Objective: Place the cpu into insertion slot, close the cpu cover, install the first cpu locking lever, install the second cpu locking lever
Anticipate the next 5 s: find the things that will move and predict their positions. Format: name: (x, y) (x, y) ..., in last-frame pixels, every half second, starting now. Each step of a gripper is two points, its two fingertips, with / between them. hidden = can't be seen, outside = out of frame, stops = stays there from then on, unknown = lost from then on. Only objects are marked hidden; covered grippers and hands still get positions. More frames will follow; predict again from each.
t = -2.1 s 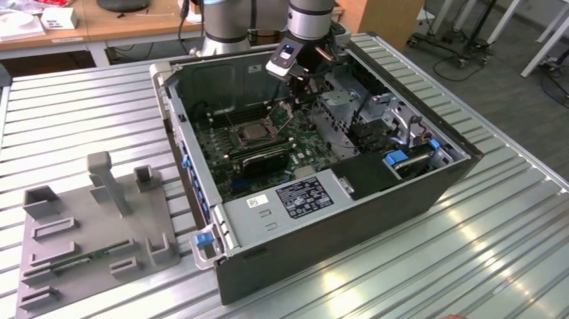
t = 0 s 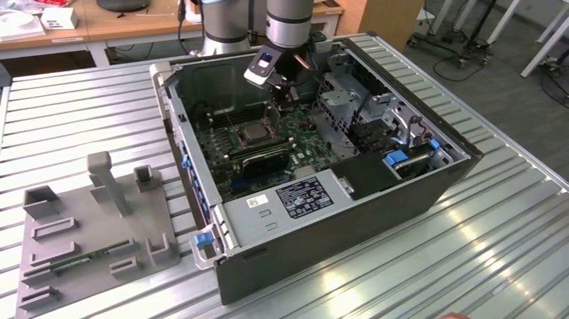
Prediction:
metal CPU socket cover: (269, 114) (260, 124) (254, 131) stops

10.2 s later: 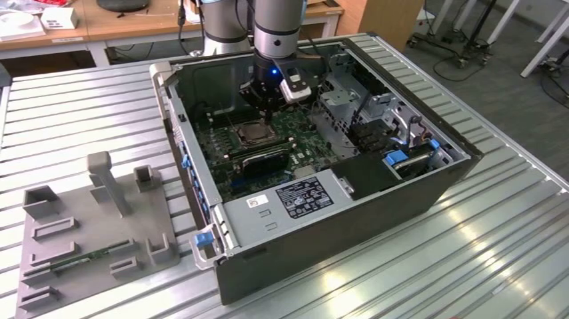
metal CPU locking lever: (275, 122) (275, 122) (275, 122) (274, 123) (273, 124) (272, 125) (271, 126) (269, 127) (266, 129) (265, 131) (263, 133)
gripper: (269, 123)/(269, 123) (269, 123)/(269, 123) (269, 124)/(268, 124) (268, 124)/(268, 124) (266, 125)/(265, 125) (263, 126)/(263, 126) (262, 127)/(262, 127) (260, 128)/(259, 128) (256, 129)/(256, 129) (253, 130)/(253, 130) (250, 131)/(250, 131)

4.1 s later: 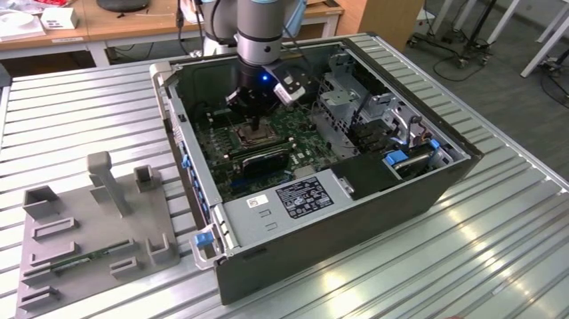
metal CPU locking lever: (266, 129) (264, 132) (263, 134) (262, 136) (260, 138) stops
gripper: (256, 129)/(255, 129) (253, 130)/(252, 130) (250, 132)/(249, 132) (247, 133)/(246, 133) (244, 134)/(244, 134) stops

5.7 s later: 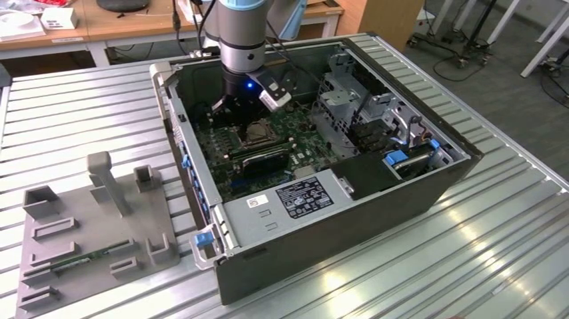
gripper: (244, 137)/(244, 137) (244, 135)/(244, 135) (244, 134)/(244, 134) (244, 131)/(244, 131) (244, 128)/(244, 128) (244, 127)/(244, 127) (245, 127)/(244, 127) (249, 125)/(249, 125) (255, 124)/(255, 124) stops

